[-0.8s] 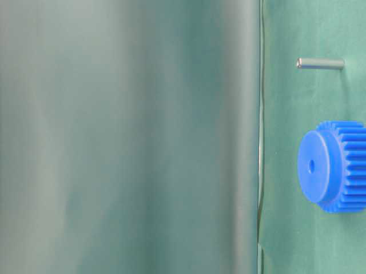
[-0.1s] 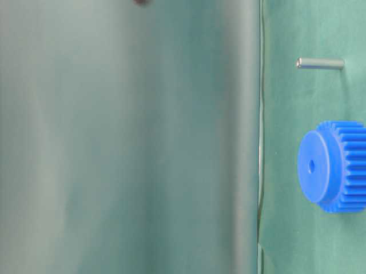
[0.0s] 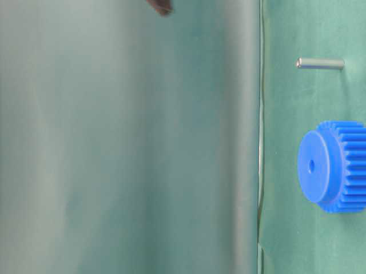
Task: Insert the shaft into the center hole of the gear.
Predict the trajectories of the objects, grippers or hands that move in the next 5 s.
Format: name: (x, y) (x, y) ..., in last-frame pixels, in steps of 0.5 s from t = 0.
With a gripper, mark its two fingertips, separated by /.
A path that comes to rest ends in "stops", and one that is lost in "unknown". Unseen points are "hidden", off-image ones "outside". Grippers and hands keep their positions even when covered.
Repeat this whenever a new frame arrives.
metal shaft: (320, 63) (320, 63) (320, 63) (319, 64) (300, 67) (259, 68) (251, 121) (254, 163) (286, 162) (281, 165) (277, 168)
black robot gripper: (169, 13)/(165, 13) (283, 56)/(262, 59) (309, 62)/(287, 62) (313, 65)/(302, 64) (294, 67)/(288, 66) (252, 68)/(248, 67) (244, 121)/(241, 120) (247, 164)/(243, 161) (279, 163)/(275, 161) (275, 167)/(271, 164) (271, 170)/(267, 167)

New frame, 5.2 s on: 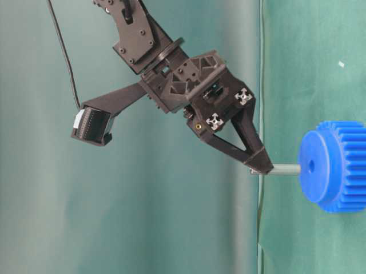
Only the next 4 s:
metal shaft: (276, 170) (288, 168) (305, 168) (313, 171) hidden (324, 170) stops
black robot gripper: (269, 171)/(265, 168) (283, 170)/(278, 168) (301, 171)/(296, 168) (312, 174)/(304, 170) (317, 175)/(302, 169) (312, 170)/(293, 162) (214, 169)/(207, 162) (191, 124)/(184, 120) (136, 32)/(137, 28)

